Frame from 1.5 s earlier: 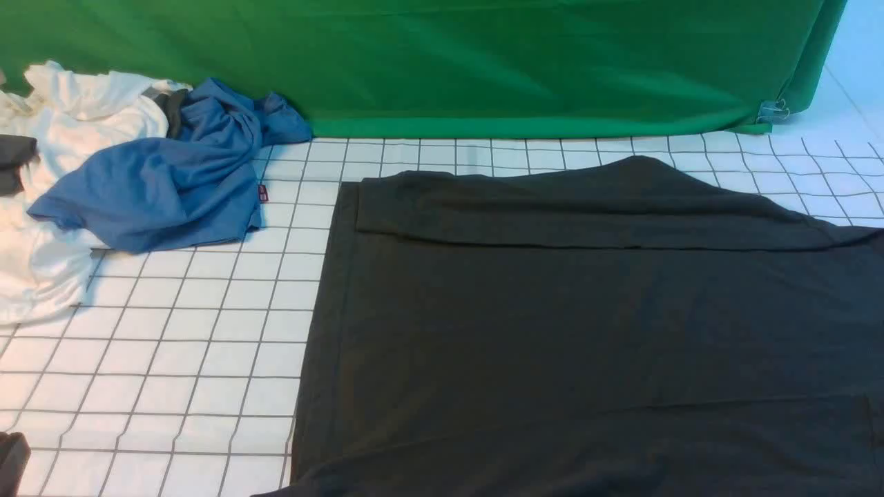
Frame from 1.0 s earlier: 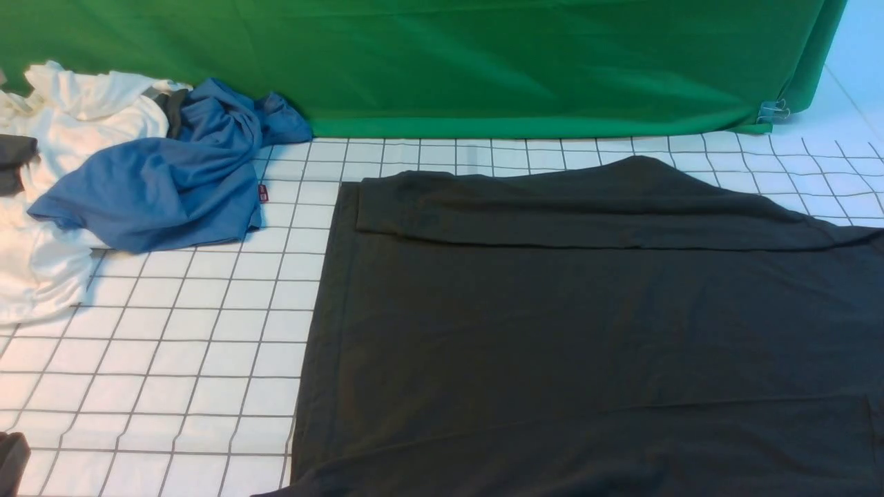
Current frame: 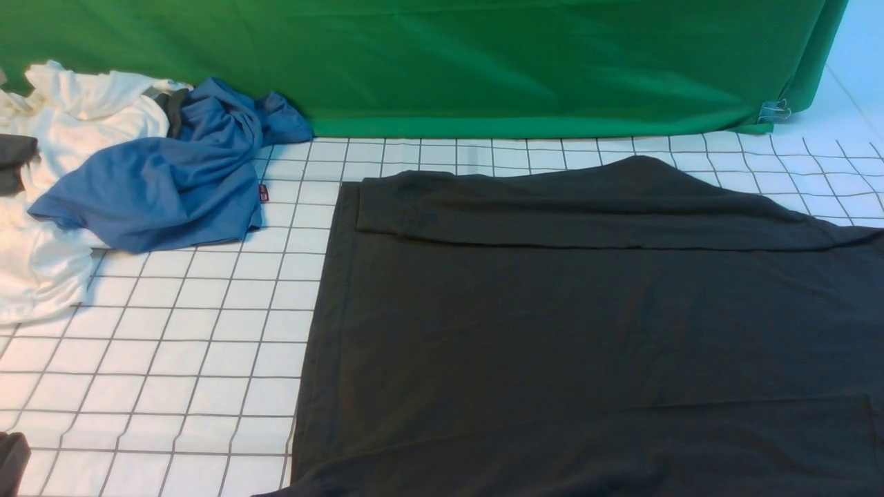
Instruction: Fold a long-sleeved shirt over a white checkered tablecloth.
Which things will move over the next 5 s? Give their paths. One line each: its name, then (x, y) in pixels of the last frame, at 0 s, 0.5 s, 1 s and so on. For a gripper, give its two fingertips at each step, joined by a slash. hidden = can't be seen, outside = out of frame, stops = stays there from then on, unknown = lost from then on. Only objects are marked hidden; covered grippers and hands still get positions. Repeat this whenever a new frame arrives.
robot's left gripper: outside outside outside outside (133, 277)/(134, 277) (313, 439)/(336, 465) outside outside outside (268, 470)/outside outside
robot's right gripper: outside outside outside outside outside (835, 322)/(837, 321) (833, 292)/(835, 291) stops

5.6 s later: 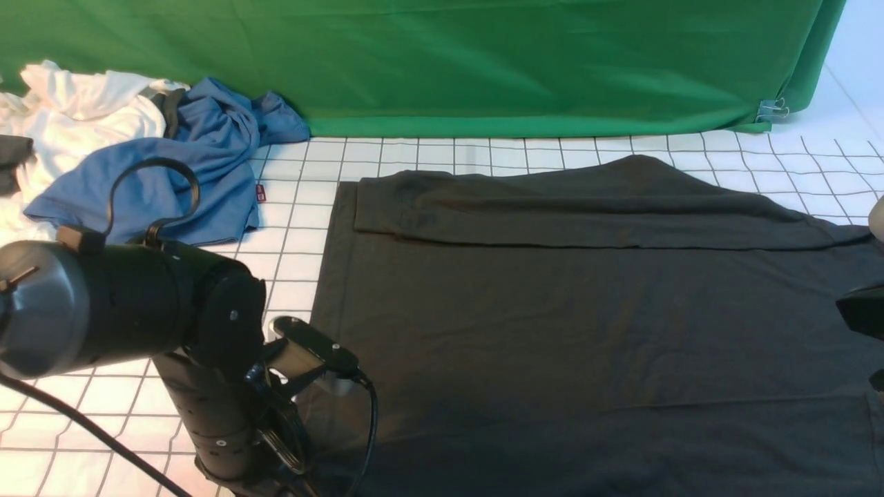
robot's left gripper: outside (271, 484)/outside (284, 495)/(285, 495) (308, 371)/(308, 371) (314, 328)/(315, 329) (322, 318)/(322, 319) (330, 285)/(330, 285) (366, 200)/(366, 201) (371, 199)/(371, 199) (371, 199)/(371, 199) (375, 192)/(375, 192)
robot's right gripper: (837, 286)/(839, 284) (837, 285)/(840, 283) (837, 285)/(840, 283) (822, 312)/(825, 310) (864, 360)/(868, 359) (856, 400)/outside (837, 387)/outside (836, 360)/outside (818, 404)/(861, 387) (838, 408)/(848, 404) outside

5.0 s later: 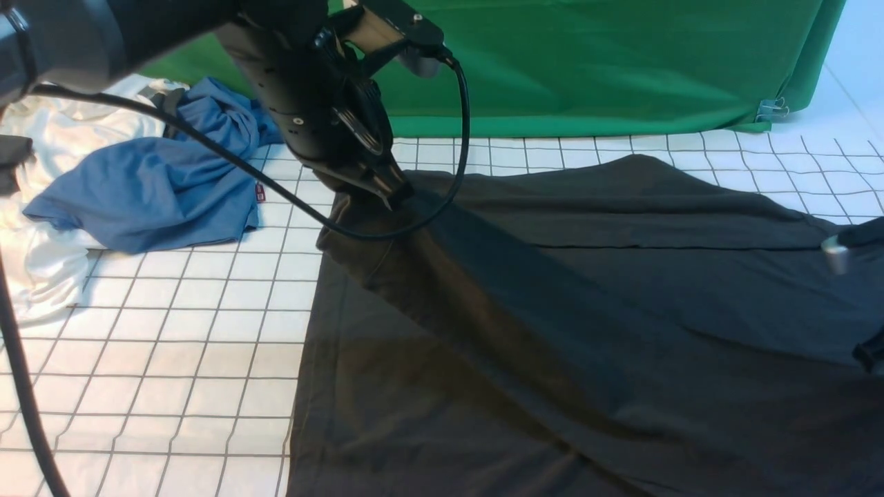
robot's left gripper: (375, 192)/(375, 192) (418, 193)/(418, 194) (441, 175)/(442, 175) (451, 203)/(451, 203) (442, 207)/(447, 212) (409, 157)/(456, 181) (337, 174)/(386, 185) (358, 175)/(403, 179) (375, 197)/(391, 198) (399, 136)/(399, 136) (438, 35)/(438, 35)
robot's right gripper: outside outside outside outside outside outside outside outside outside outside (862, 225)/outside

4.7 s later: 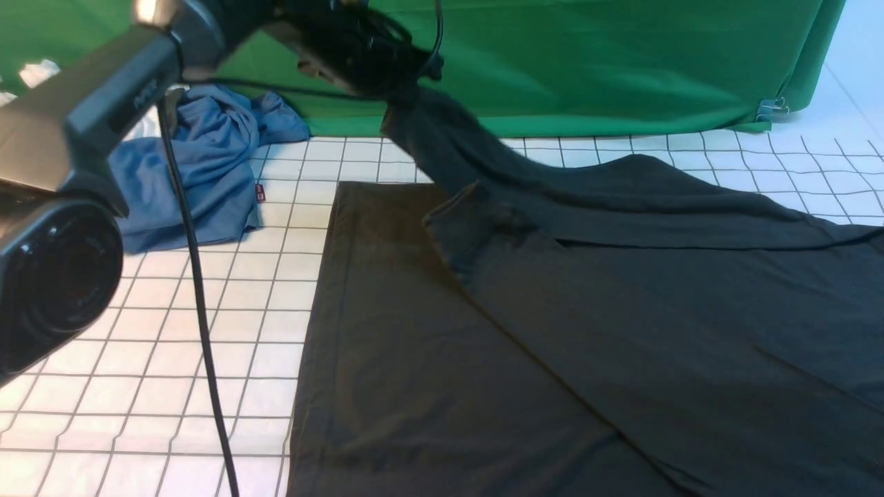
robot's left gripper: (418, 97)/(418, 97) outside (419, 43)/(419, 43) (398, 206)/(398, 206) (385, 227)/(385, 227) (324, 340)/(345, 340) (324, 328)/(376, 369) outside outside outside outside
robot's right gripper: outside (829, 241)/(883, 220) (821, 208)/(875, 188) (826, 216)/(881, 196) (824, 218)/(878, 199) (823, 221)/(877, 202) outside (831, 314)/outside outside outside outside

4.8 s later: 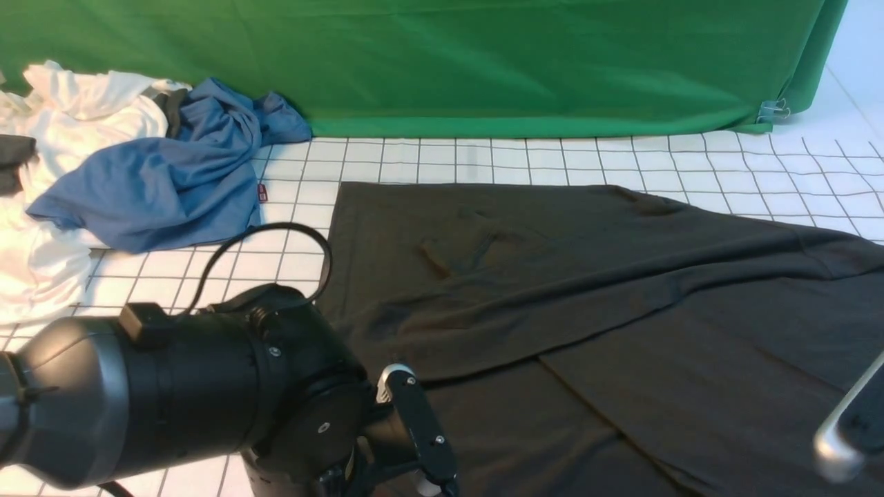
dark gray long-sleeved shirt: (590, 351) (590, 351) (590, 350) (594, 338) (600, 293) (588, 266) stops
robot's left gripper: outside outside outside (309, 447)/(311, 451) (328, 195)/(330, 199) (341, 148)/(343, 151) (342, 169)/(344, 171) (315, 147)/(338, 164) (360, 138)/(393, 155) (336, 162)/(364, 178) (348, 176)/(369, 185)
robot's right gripper: outside outside outside (761, 455)/(764, 449) (756, 257)/(760, 252) (712, 177)/(715, 173) (675, 169)/(678, 165) (706, 174)/(746, 141) outside (854, 290)/outside (844, 263)/outside

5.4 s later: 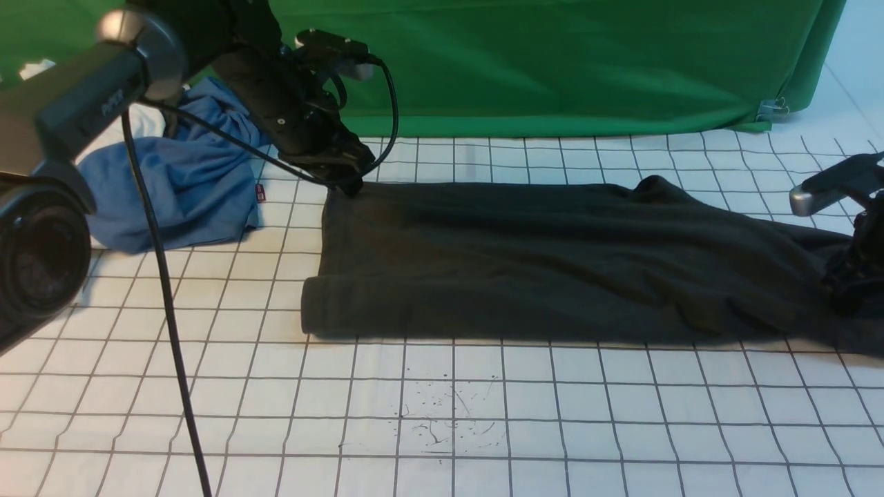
dark gray long-sleeved shirt: (587, 264) (587, 264) (587, 264) (588, 264) (595, 263) (597, 263) (597, 264) (597, 264) (609, 263) (640, 263) (669, 250)
robot's left gripper: (349, 183)/(362, 189) (349, 183)/(362, 190) (349, 185)/(362, 191) (349, 185)/(362, 191) (349, 185)/(362, 192) (349, 187)/(362, 194) (355, 190)/(367, 196) (357, 189)/(369, 195) (357, 189)/(369, 195) (354, 188)/(367, 194) (338, 99)/(352, 107)
robot's right gripper: (827, 309)/(866, 290) (869, 229)/(870, 228) (843, 280)/outside (846, 294)/(850, 292) (863, 223)/(866, 222) (848, 219)/outside outside outside outside outside outside

